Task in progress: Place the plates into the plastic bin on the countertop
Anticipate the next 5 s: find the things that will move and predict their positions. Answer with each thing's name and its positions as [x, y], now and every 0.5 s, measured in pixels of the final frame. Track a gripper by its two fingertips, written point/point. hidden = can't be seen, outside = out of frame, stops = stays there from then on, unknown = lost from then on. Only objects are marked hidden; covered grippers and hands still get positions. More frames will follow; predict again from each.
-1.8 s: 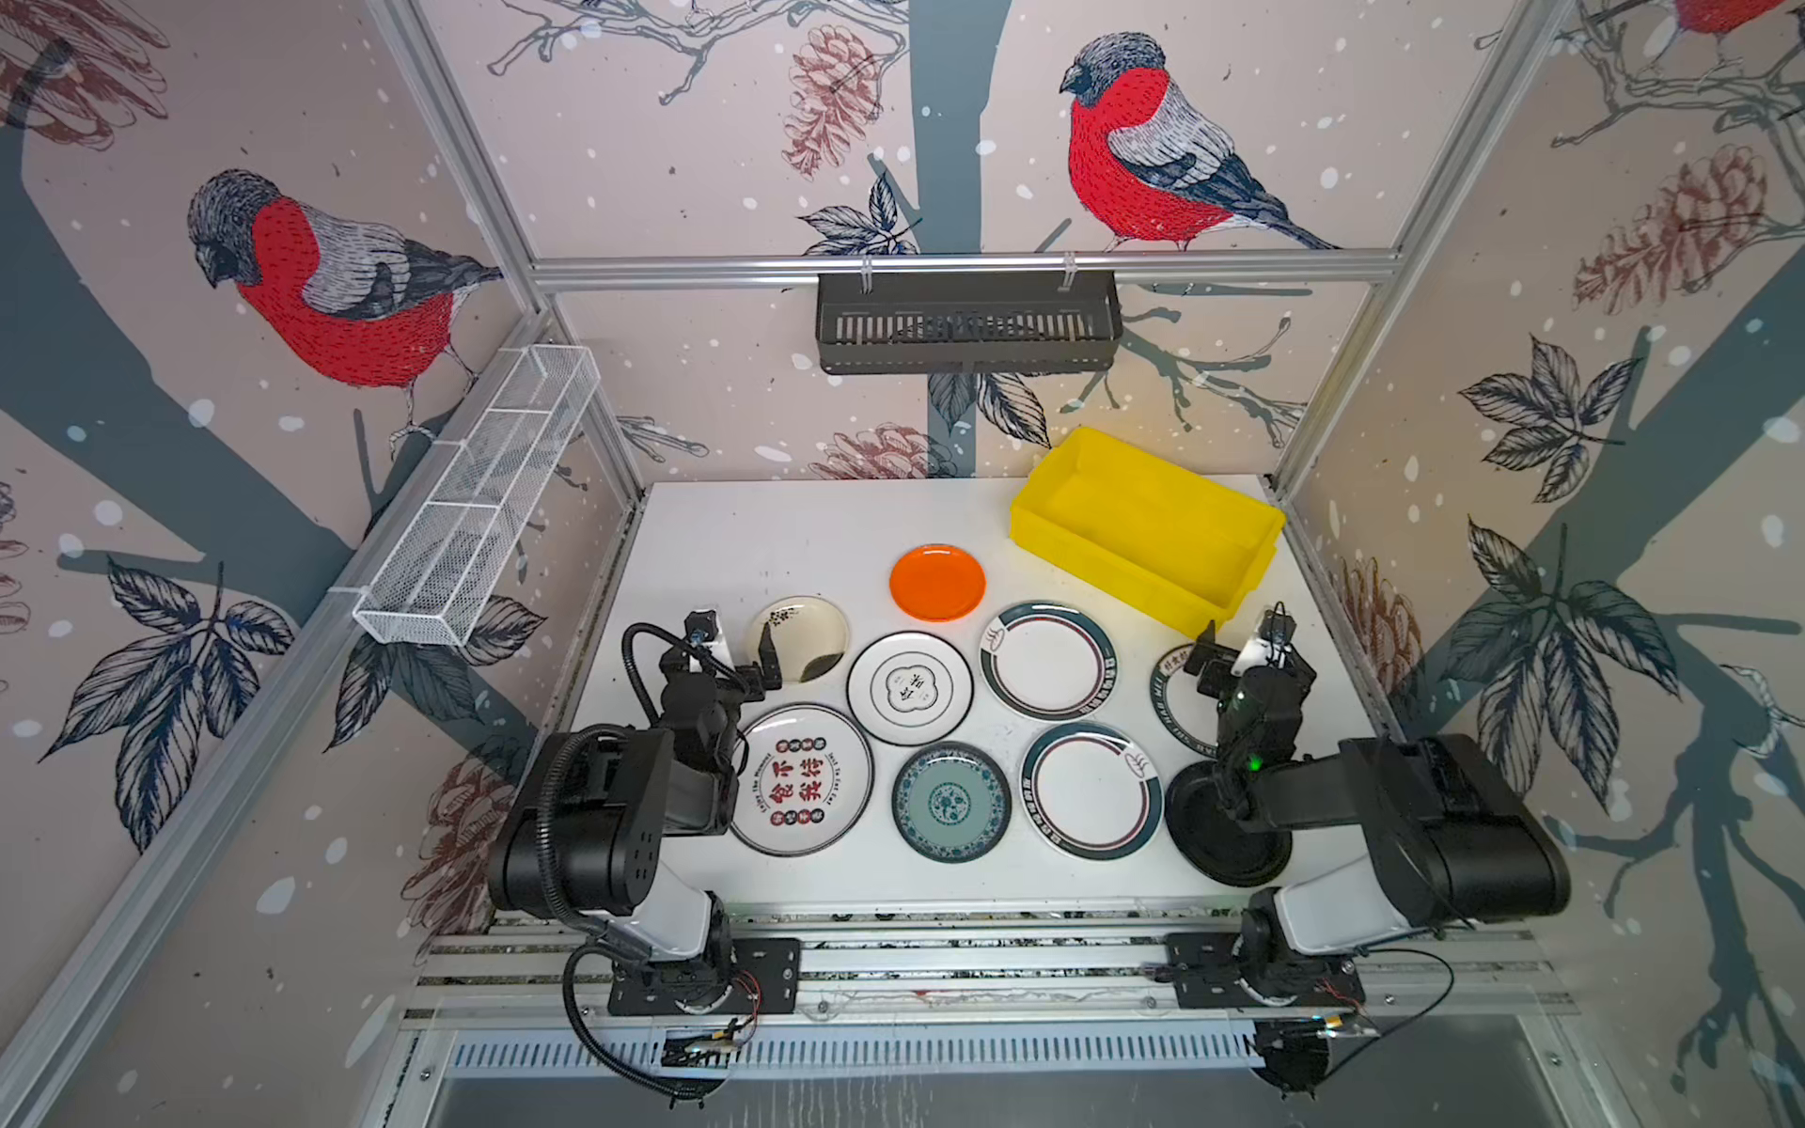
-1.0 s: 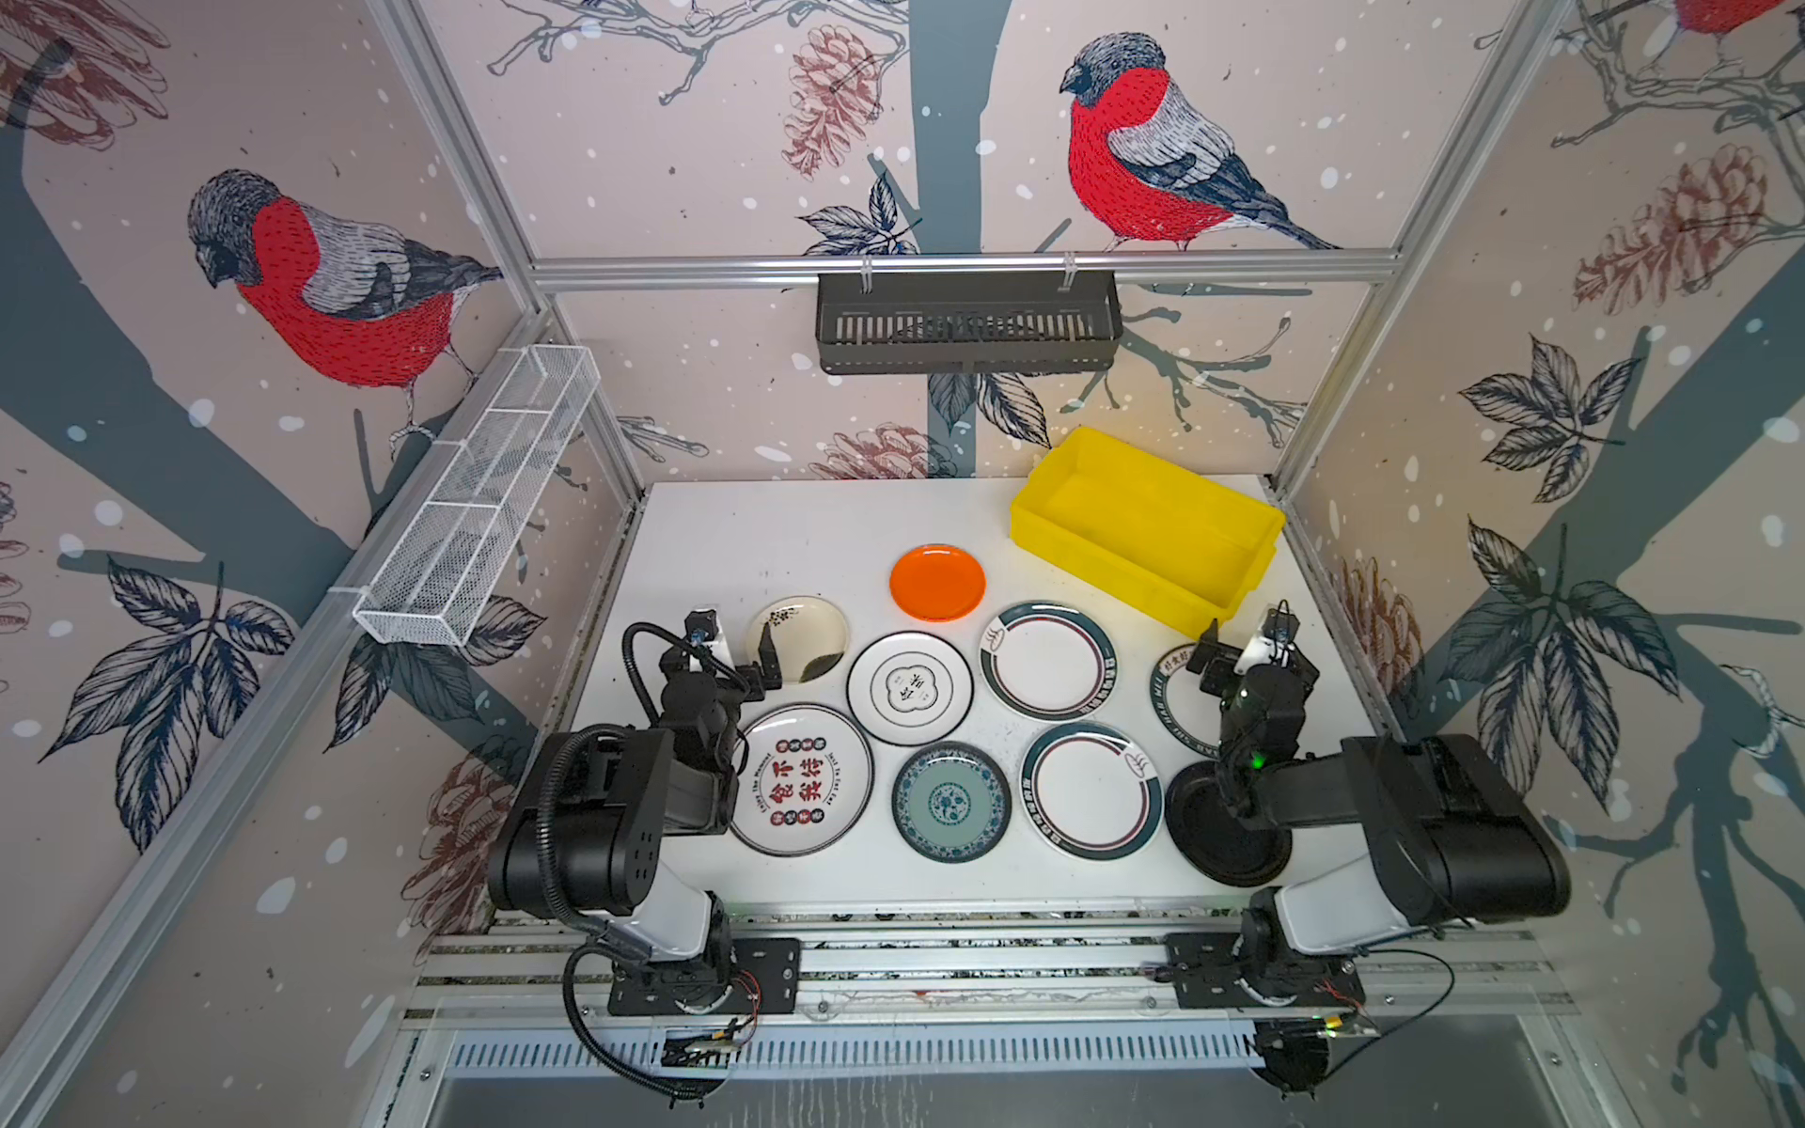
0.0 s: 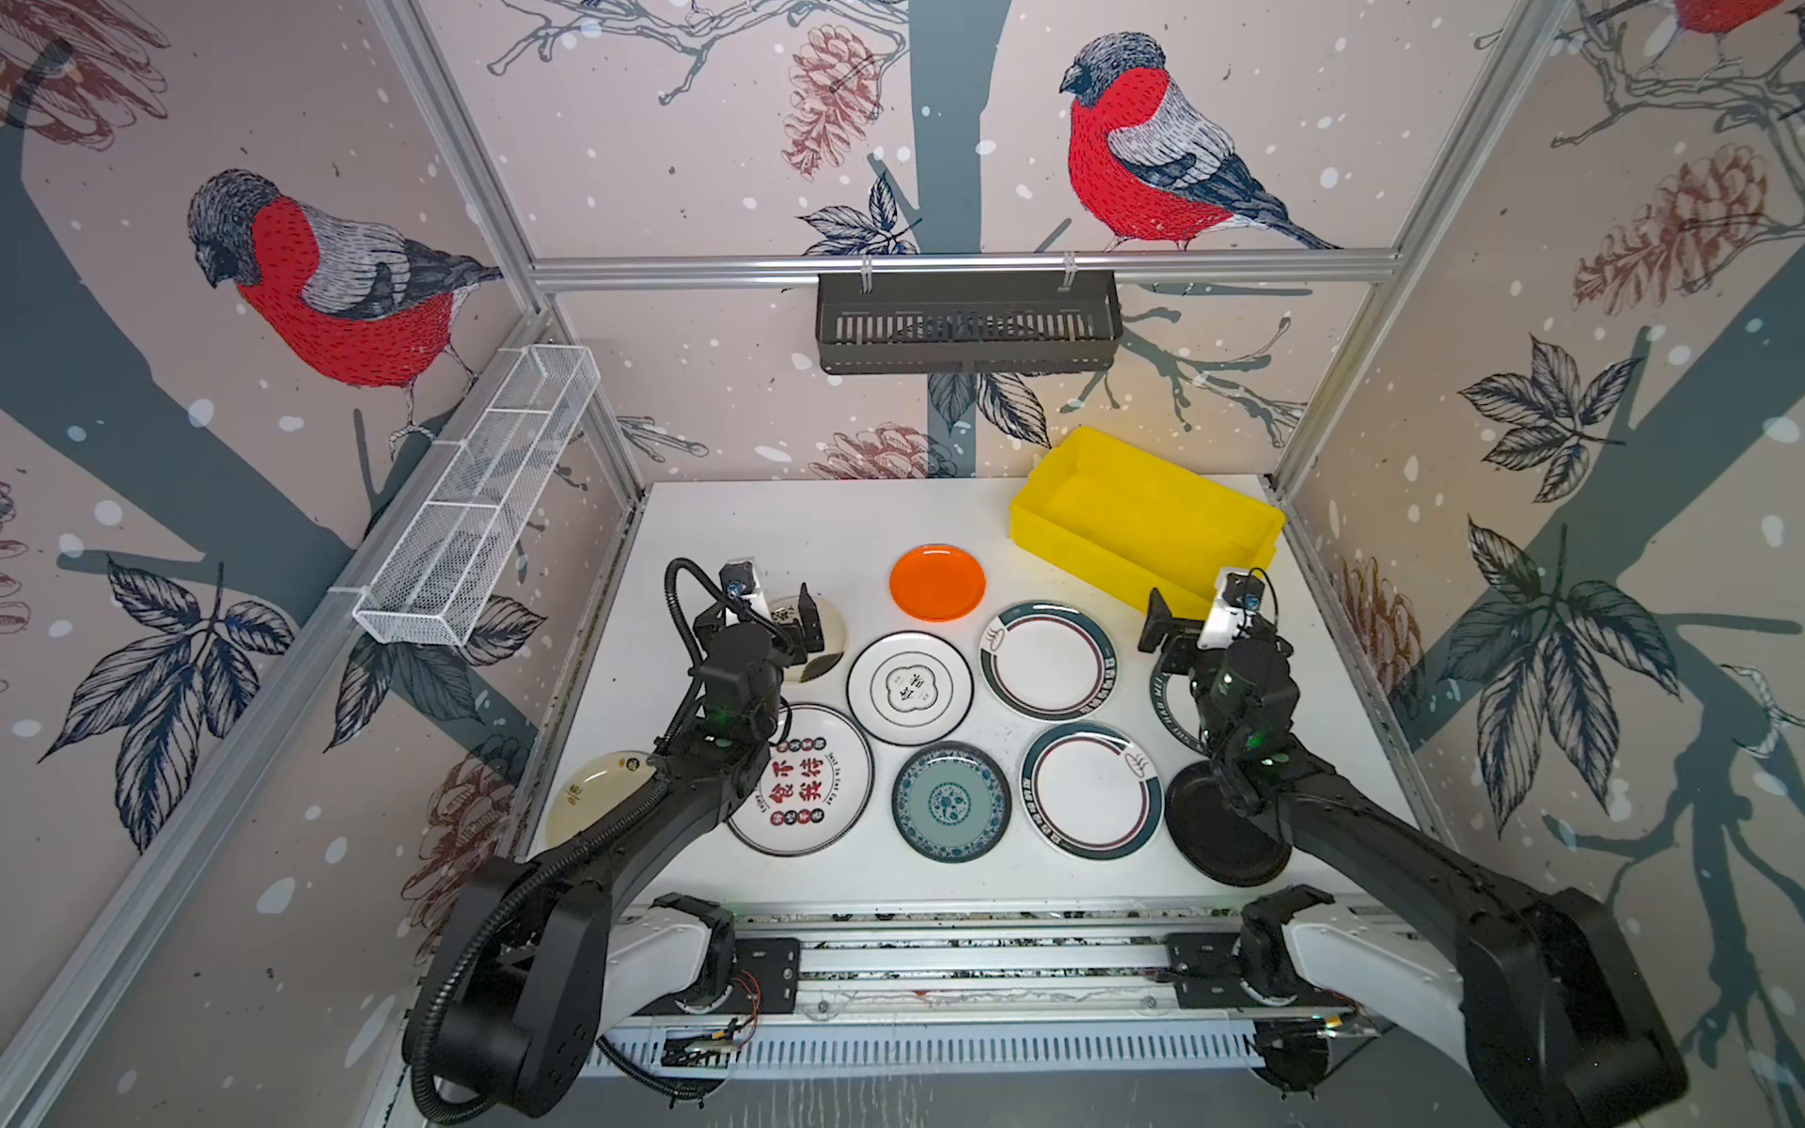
white plate with green and red rim: [1046, 660] [1046, 660] [1046, 660] [1046, 660] [1046, 660] [1046, 660] [1044, 660] [1039, 660] [1040, 658] [1052, 646] [1109, 553]
robot's left gripper: [729, 596]/[802, 587] [801, 625]/[874, 625] [843, 639]/[913, 646] [857, 642]/[925, 649] [867, 641]/[935, 648] [864, 646]/[933, 654] [858, 657]/[927, 665] [853, 662]/[922, 671] [878, 683]/[941, 705] stops
robot's right gripper: [1154, 592]/[1229, 601] [1111, 649]/[1171, 654] [1108, 686]/[1145, 696] [1101, 689]/[1127, 699] [1096, 690]/[1117, 700] [1093, 685]/[1111, 695] [1092, 685]/[1103, 691] [1095, 680]/[1100, 683] [1096, 666]/[1100, 667] [1111, 650]/[1114, 651] [1165, 561]/[1169, 563]

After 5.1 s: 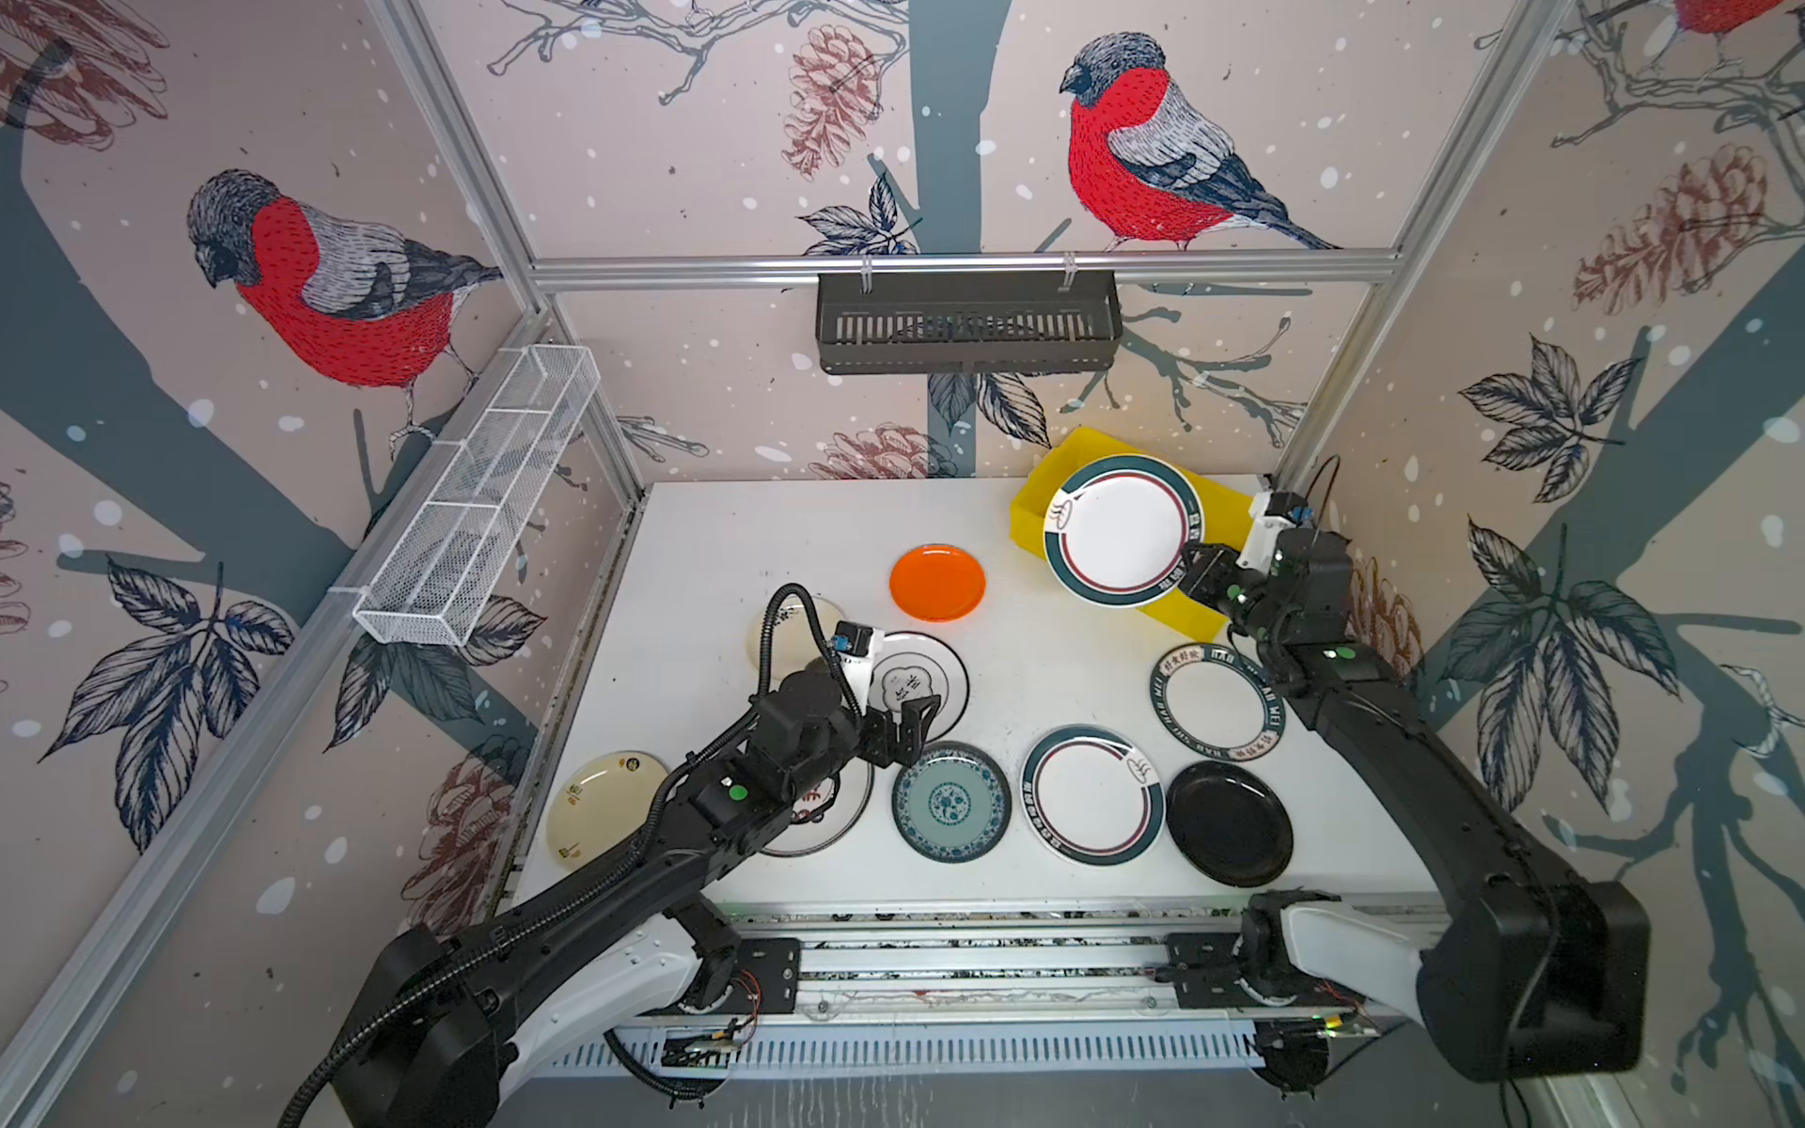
white plate with green and red rim: [1123, 530] [1151, 502] [1143, 502] [1113, 512] [1109, 521] stops
robot's left gripper: [875, 676]/[938, 700] [861, 683]/[925, 706] [848, 690]/[913, 711] [843, 692]/[909, 712] [843, 699]/[909, 717] [862, 689]/[928, 702] [909, 688]/[970, 705] [968, 698]/[1027, 722] [983, 711]/[1040, 738] [1041, 678]/[1097, 704] [1094, 690]/[1141, 706]
robot's right gripper: [1183, 546]/[1187, 548] [1202, 514]/[1205, 516] [1189, 509]/[1193, 511] [1156, 507]/[1165, 513] [1149, 498]/[1178, 516] [1170, 546]/[1205, 565] [1183, 672]/[1227, 695] [1147, 717]/[1187, 738] [1128, 739]/[1167, 759] [1150, 709]/[1182, 733] [1165, 685]/[1196, 707]

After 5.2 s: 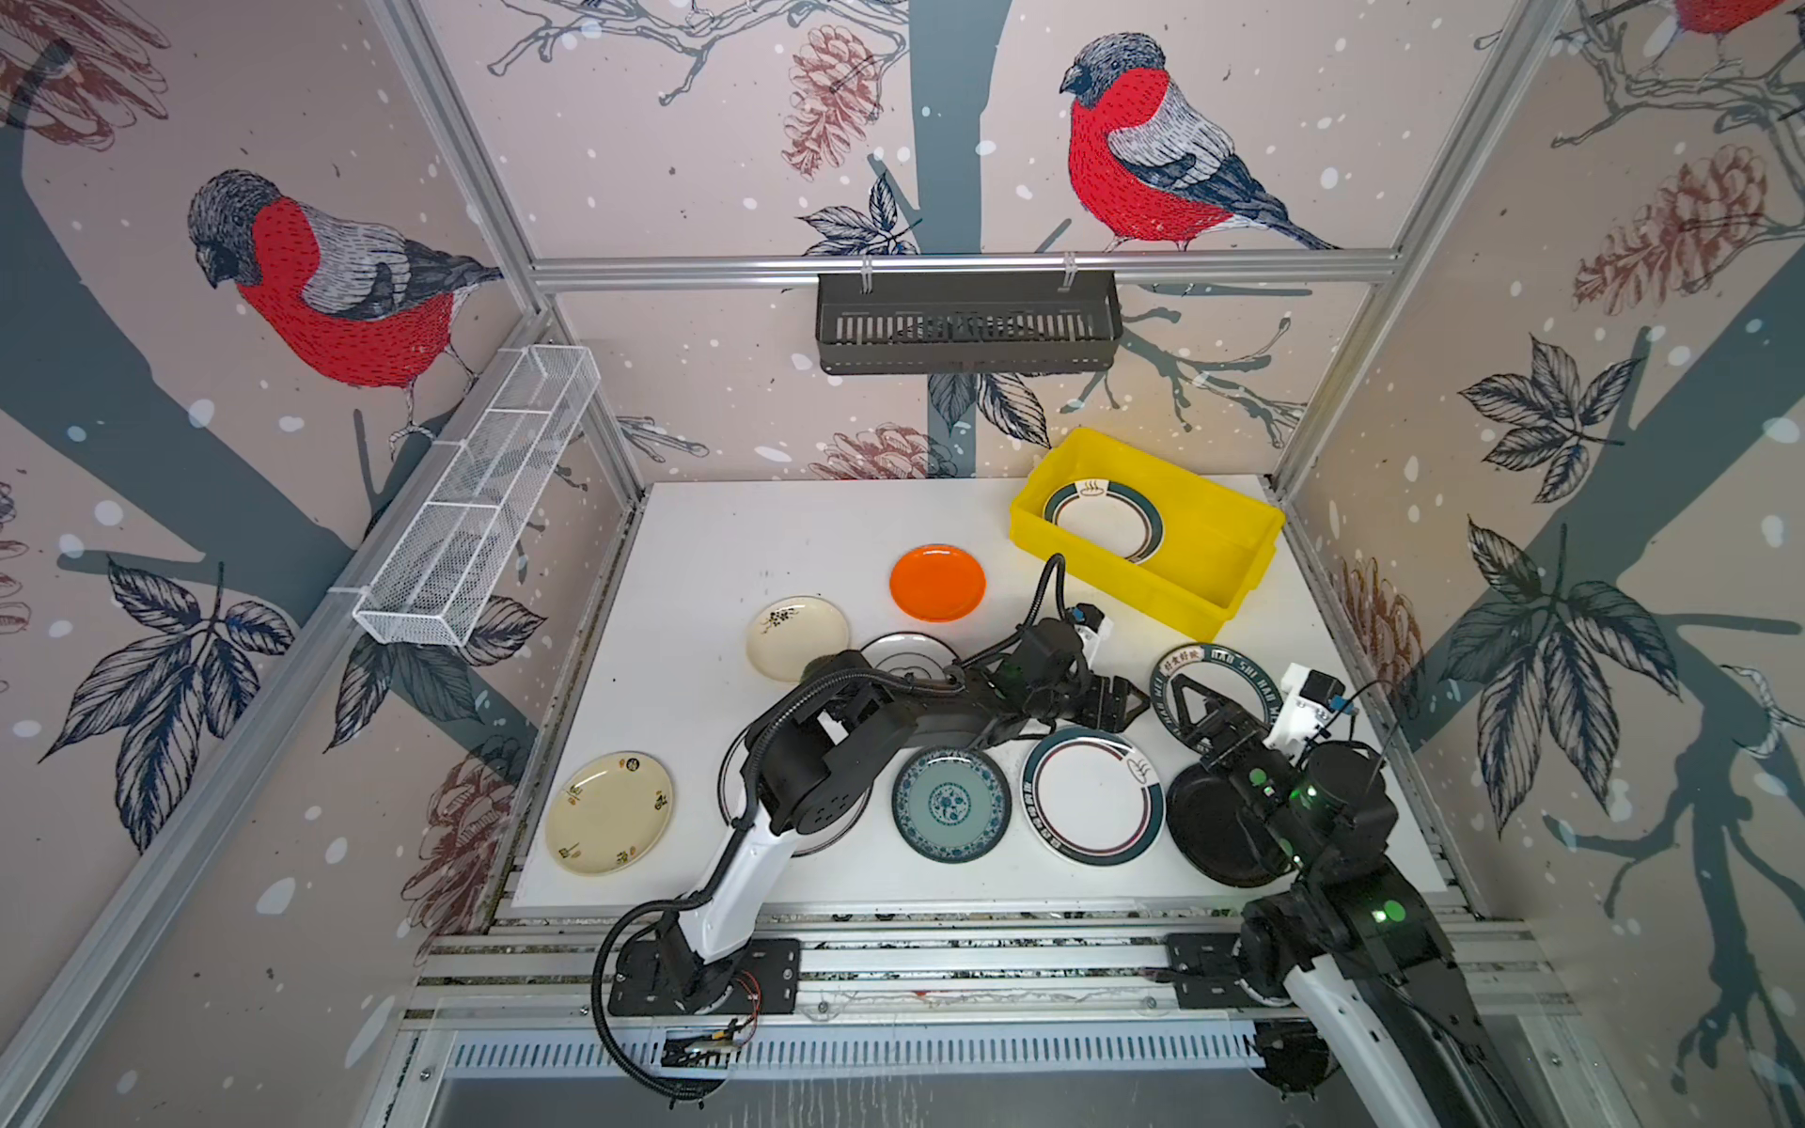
white plate with lettered green rim: [1215, 702] [1215, 702] [1215, 702] [1217, 702] [1222, 702] [1224, 702] [1224, 702] [1218, 699] [1195, 685] [1169, 655] [1120, 616]
robot's left gripper: [1108, 691]/[1151, 703] [1143, 692]/[1174, 701] [1150, 699]/[1177, 706] [1150, 699]/[1176, 705] [1160, 697]/[1177, 701] [1161, 695]/[1175, 698] [1160, 693]/[1168, 695] [1156, 682]/[1161, 682] [1138, 661]/[1141, 662] [1115, 639]/[1119, 639] [1063, 599]/[1067, 600]
robot's right gripper: [1176, 678]/[1207, 701] [1176, 682]/[1211, 709] [1168, 692]/[1207, 721] [1169, 698]/[1209, 728] [1172, 701]/[1212, 731] [1175, 703]/[1218, 734] [1180, 701]/[1224, 733] [1181, 701]/[1224, 734] [1180, 697]/[1223, 729] [1170, 687]/[1213, 715] [1160, 654]/[1200, 679]

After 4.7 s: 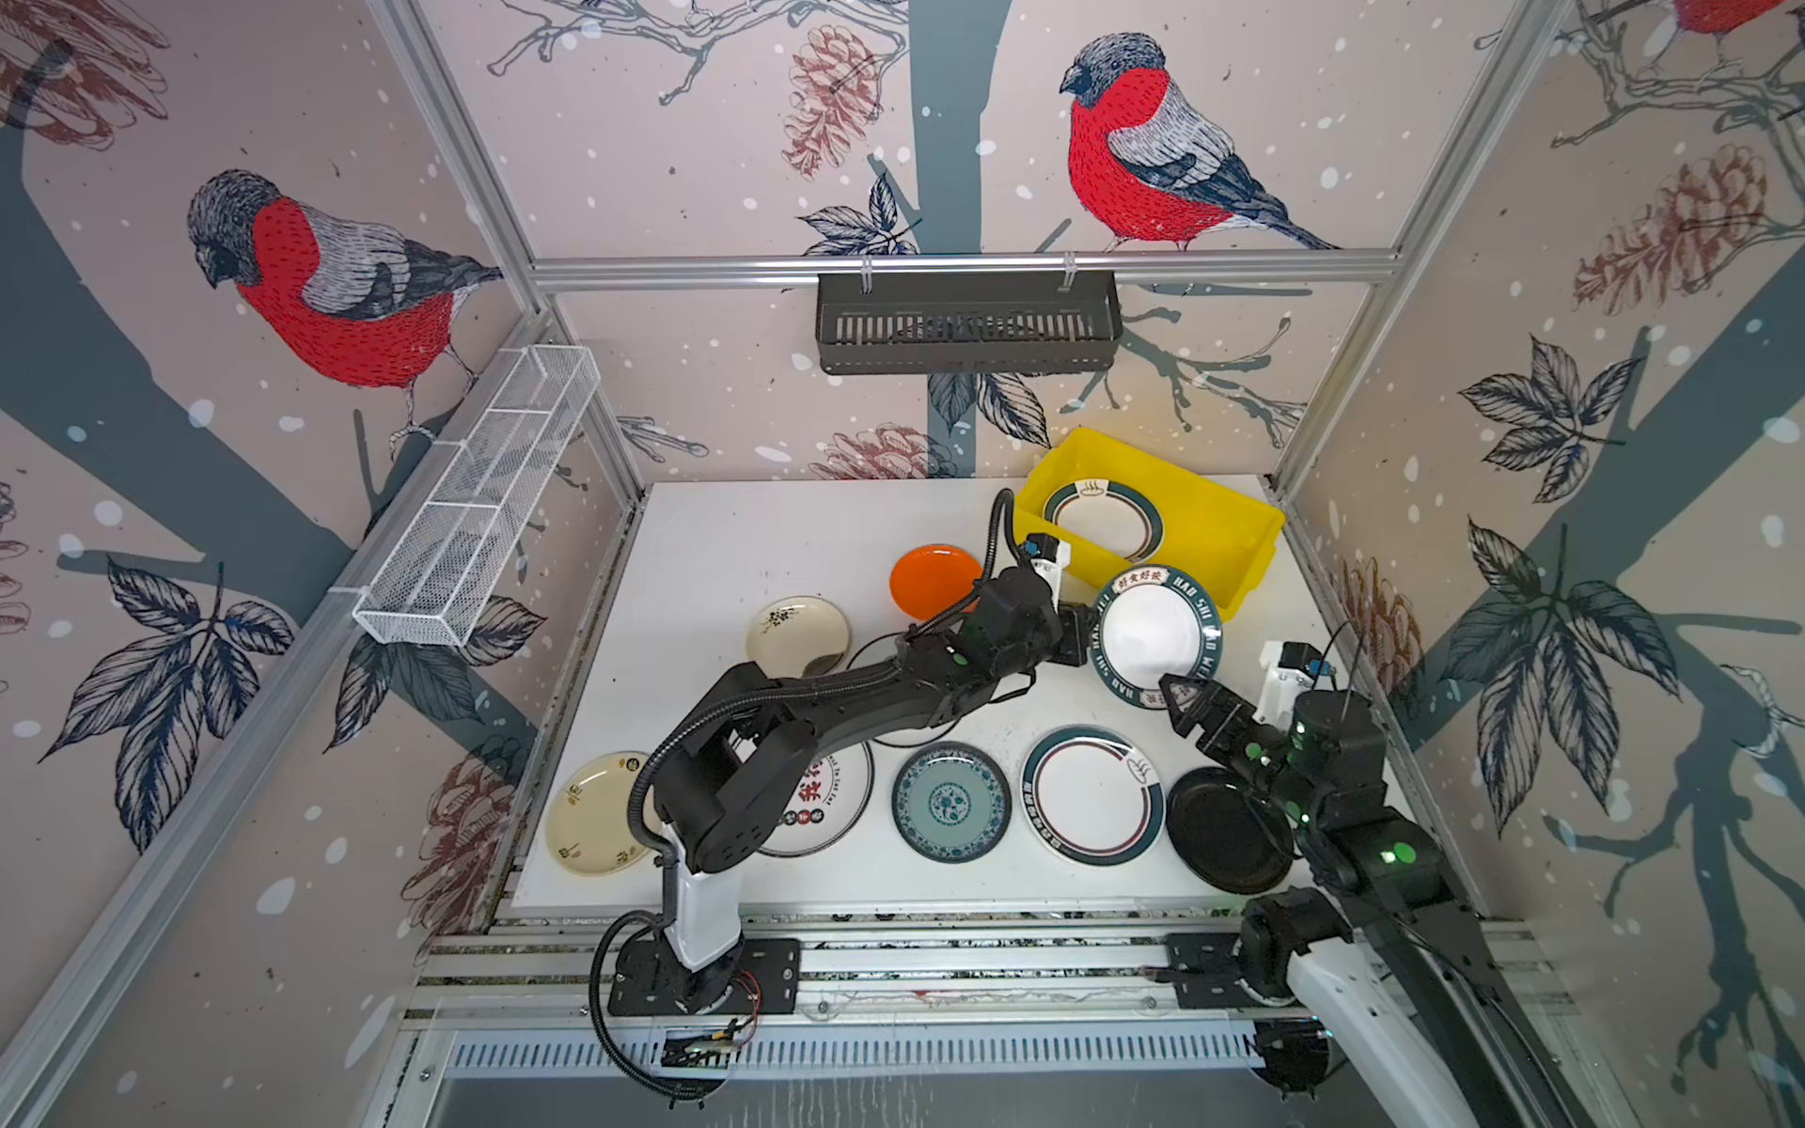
white plate with lettered green rim: [1156, 637] [1089, 598] [1082, 610] [1078, 612] [1093, 616] [1106, 615] [1117, 610] [1159, 547] [1176, 485] [1139, 501] [1120, 514]
robot's left gripper: [1095, 614]/[1099, 614] [1029, 581]/[1032, 581] [1010, 589]/[1013, 589] [1006, 600]/[1009, 600] [1021, 603]/[1024, 603] [1033, 601]/[1036, 601] [1010, 593]/[1048, 589] [953, 594]/[1002, 597] [905, 604]/[964, 615] [884, 601]/[950, 618] [880, 597]/[949, 613]
robot's right gripper: [1164, 679]/[1206, 706] [1155, 651]/[1191, 673] [1137, 640]/[1155, 652] [1147, 629]/[1166, 640] [1139, 628]/[1152, 633] [1145, 626]/[1148, 628] [1154, 626]/[1156, 628] [1194, 562]/[1196, 565] [1203, 494]/[1206, 497] [1161, 499]/[1165, 502] [1118, 494]/[1156, 524]

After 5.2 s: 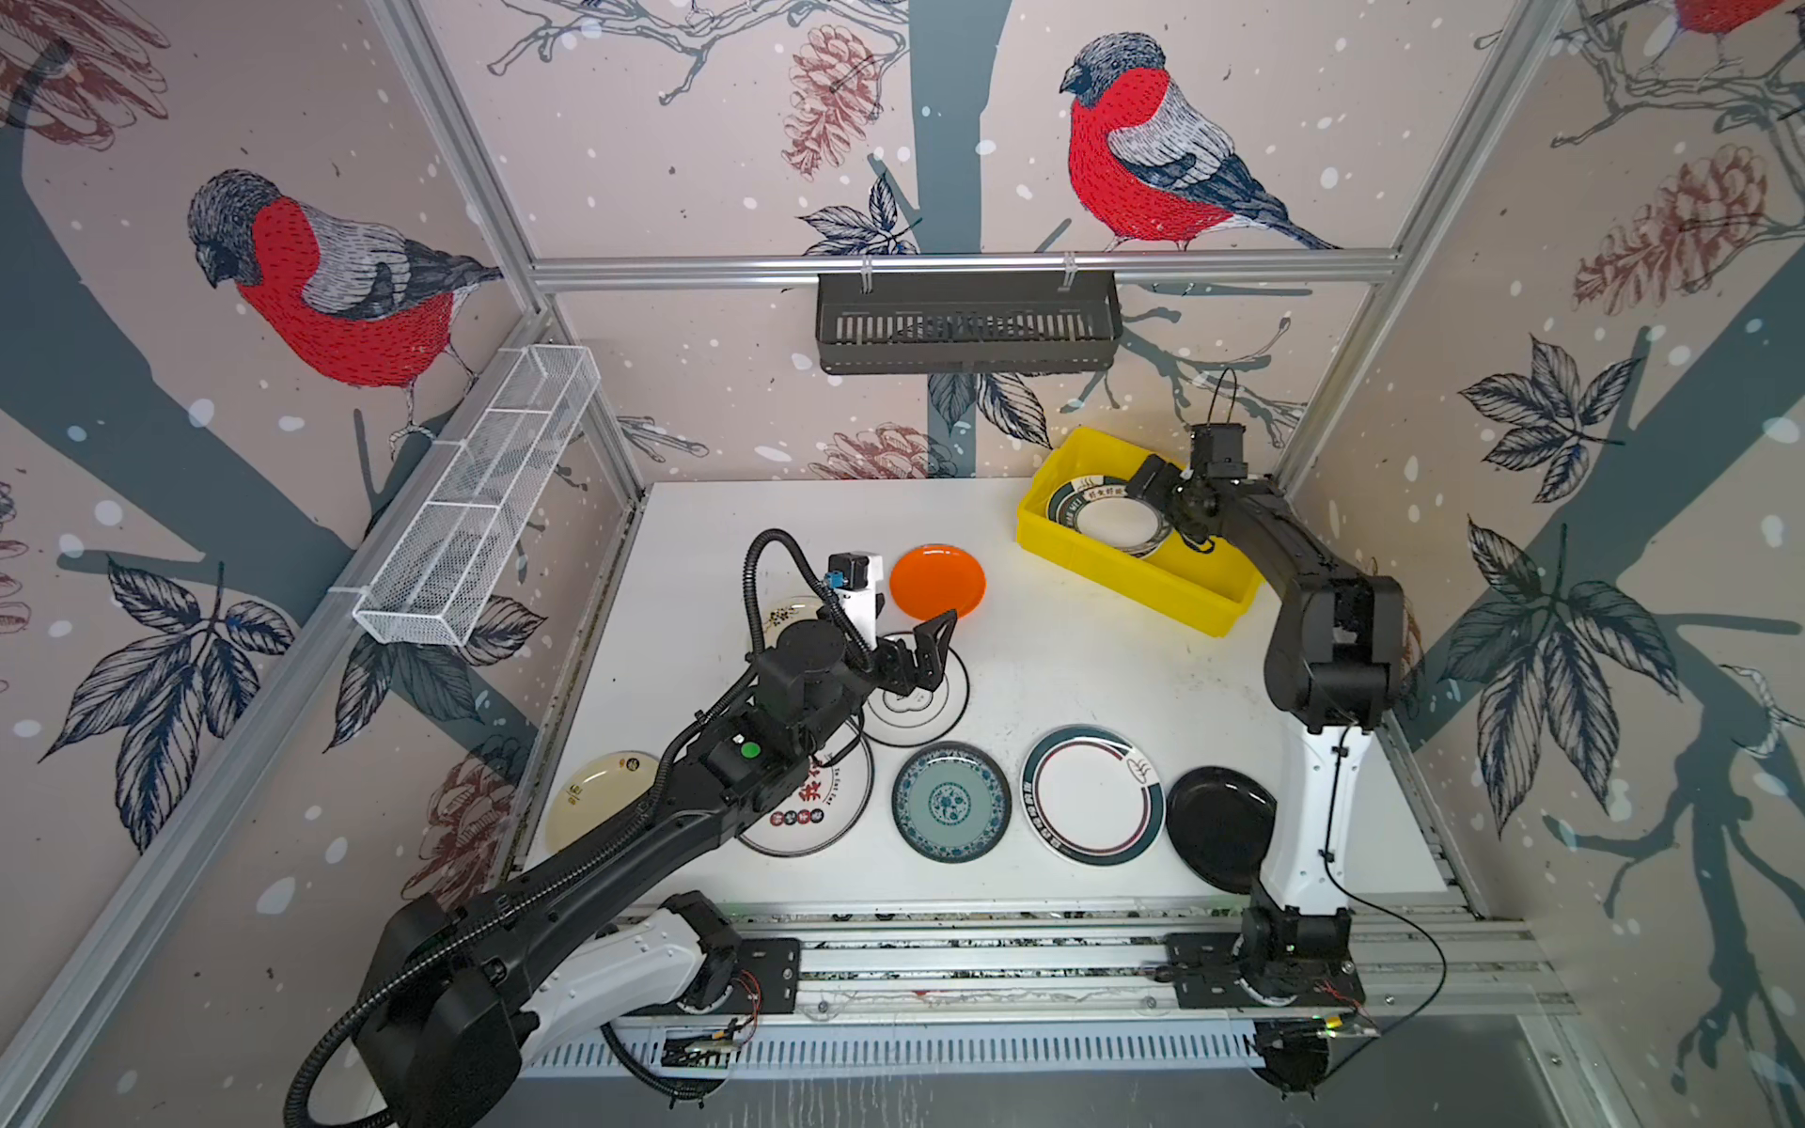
robot's left gripper: [885, 597]/[953, 614] [899, 618]/[966, 632] [901, 655]/[965, 668] [875, 695]/[939, 704] [874, 724]/[935, 729] [881, 718]/[943, 723] [881, 715]/[943, 721] [880, 714]/[942, 719] [889, 716]/[951, 724] [922, 735]/[983, 754] [935, 735]/[996, 755]
robot's right gripper: [1129, 480]/[1176, 513] [1153, 501]/[1211, 531] [1109, 647]/[1174, 665] [1031, 732]/[1086, 731] [1010, 755]/[1062, 753] [1018, 763]/[1072, 767] [1009, 728]/[1061, 737] [1022, 706]/[1074, 719] [1093, 716]/[1152, 735] [1114, 772]/[1166, 797] [1114, 792]/[1159, 819]

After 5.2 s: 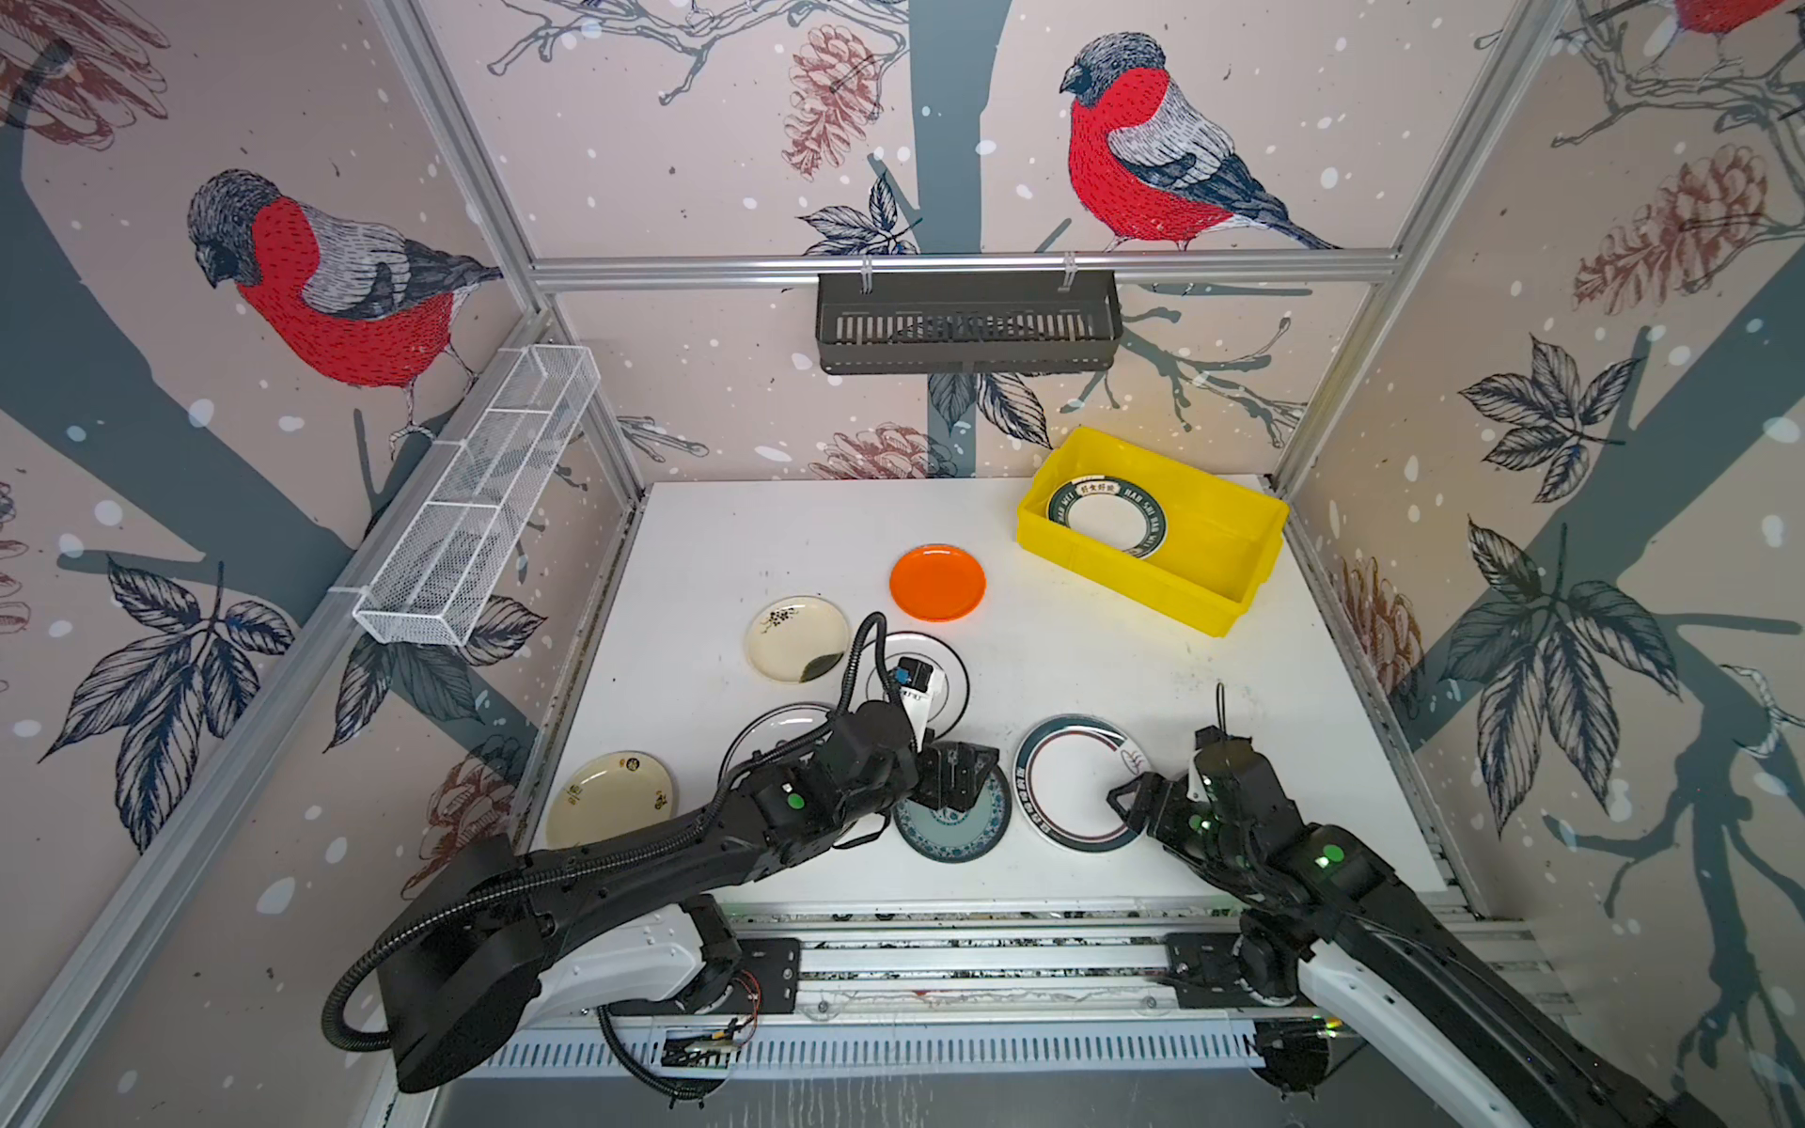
white plate with green and red rim: [1083, 784] [1079, 778] [1071, 767] [1068, 763] [1065, 756] [1064, 742] [1069, 705] [1087, 630] [1124, 522] [1127, 499] [1119, 507]
robot's left gripper: [936, 735]/[997, 755] [938, 730]/[999, 750] [937, 729]/[999, 750] [944, 735]/[1005, 757] [947, 732]/[1009, 754] [948, 729]/[1009, 752] [957, 712]/[1019, 739] [951, 691]/[1012, 720] [952, 688]/[1012, 722] [950, 683]/[1010, 718] [948, 669]/[1009, 706]
robot's right gripper: [1110, 798]/[1154, 826] [1101, 802]/[1131, 826] [1106, 792]/[1126, 812] [1107, 789]/[1119, 804] [1117, 788]/[1121, 792] [1119, 775]/[1122, 778] [1120, 739]/[1122, 742] [1134, 665]/[1136, 668] [1171, 537]/[1173, 540] [1172, 496]/[1174, 499] [1158, 496]/[1160, 499]

